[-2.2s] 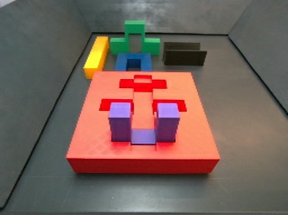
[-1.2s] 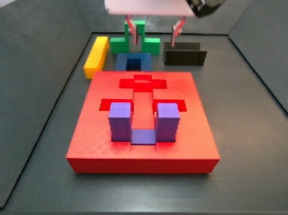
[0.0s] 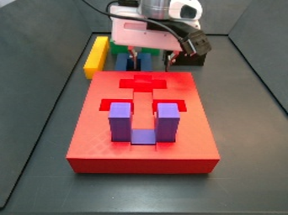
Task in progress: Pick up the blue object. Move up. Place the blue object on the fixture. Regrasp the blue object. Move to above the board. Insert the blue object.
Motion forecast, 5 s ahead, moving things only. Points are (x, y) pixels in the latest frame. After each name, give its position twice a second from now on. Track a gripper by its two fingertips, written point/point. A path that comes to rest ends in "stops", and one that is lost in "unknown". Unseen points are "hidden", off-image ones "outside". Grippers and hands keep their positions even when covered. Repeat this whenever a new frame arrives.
blue U-shaped block: (134, 66) (134, 66) (136, 66) (136, 66) (137, 66) (138, 62) (139, 48) (145, 45) (162, 42) (179, 39) (190, 29)
gripper: (166, 70)/(137, 67) (162, 76)/(133, 73) (154, 75)/(141, 74) (155, 76)/(142, 74) (155, 76)/(142, 75) (157, 71)/(143, 70) (157, 61)/(143, 59) (167, 54)/(153, 53) (185, 46)/(169, 46) (203, 38)/(187, 39) (214, 27)/(198, 29)

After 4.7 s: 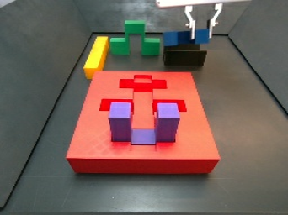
blue U-shaped block: (185, 38) (191, 28) (193, 27) (193, 30) (190, 35) (188, 39) (188, 39) (188, 42) (186, 46) stops
gripper: (209, 37)/(193, 38) (216, 23)/(200, 24) (217, 24)/(202, 25) (214, 24)/(199, 26) (212, 26)/(197, 27) (209, 34)/(195, 35) (210, 35)/(196, 36) (209, 38)/(195, 39) (216, 40)/(186, 42) (224, 38)/(193, 40) (232, 36)/(199, 35)

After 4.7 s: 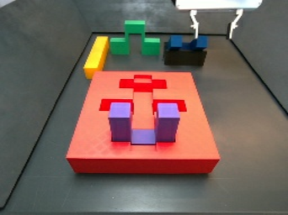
gripper: (229, 37)/(197, 38) (232, 36)/(199, 34) (237, 37)/(201, 35) (245, 39)/(207, 37) (248, 39)/(209, 37) (243, 31)/(207, 30) (234, 20)/(199, 20) (229, 30)/(196, 29) (225, 38)/(194, 37) (219, 39)/(190, 38) (216, 45)/(188, 42)

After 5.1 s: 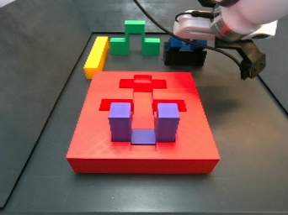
blue U-shaped block: (186, 46) (187, 46) (188, 45) (187, 44) (187, 42) (190, 33) (195, 6) hidden hidden hidden hidden
gripper: (215, 44)/(188, 42) (216, 45)/(188, 42) (214, 46)/(187, 43) (206, 45)/(194, 43) (207, 43)/(194, 42) (208, 41)/(196, 40) (218, 6)/(204, 4) outside outside outside outside

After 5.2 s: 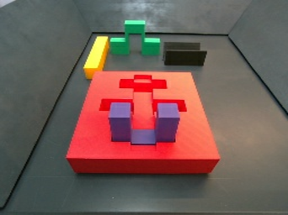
blue U-shaped block: hidden (135, 4) (155, 24) (152, 34) (144, 48) (141, 56) (141, 61) (143, 64) (147, 63) (144, 61) (141, 62)
gripper: outside outside (194, 15)/(170, 14) (184, 21)/(162, 22) (174, 37)/(153, 39) (170, 49)/(150, 50) (168, 52)/(149, 53) (171, 59)/(151, 60) (175, 55)/(156, 56) (174, 54)/(155, 55) (165, 51)/(145, 52)

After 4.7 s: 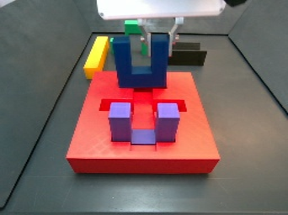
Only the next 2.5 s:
blue U-shaped block: (141, 61) (142, 63) (142, 63) (142, 62) (144, 73) (144, 79)
gripper: (168, 52)/(149, 53) (167, 54)/(147, 54) (170, 56)/(151, 56) (169, 55)/(150, 55) (170, 68)/(152, 68) (170, 74)/(153, 74)

